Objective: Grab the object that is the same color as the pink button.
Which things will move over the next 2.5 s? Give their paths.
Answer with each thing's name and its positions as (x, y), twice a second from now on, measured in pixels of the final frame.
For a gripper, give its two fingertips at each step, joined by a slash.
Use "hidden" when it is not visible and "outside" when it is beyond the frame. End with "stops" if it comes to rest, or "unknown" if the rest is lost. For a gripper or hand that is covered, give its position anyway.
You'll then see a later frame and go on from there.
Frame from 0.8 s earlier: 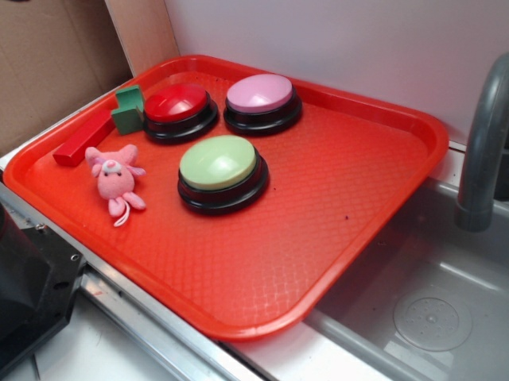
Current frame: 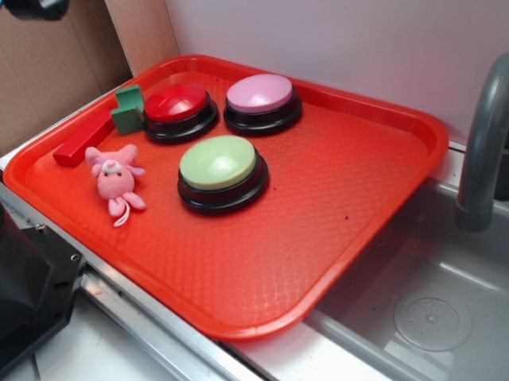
pink plush bunny: (116, 178) (116, 178) (116, 178) (116, 178) (115, 180) (107, 184)
robot's right gripper: outside/(49, 17) (20, 70)/(83, 58) (48, 144)/(116, 129) (63, 173)/(124, 154) (85, 194)/(140, 172) (101, 193)/(137, 180)

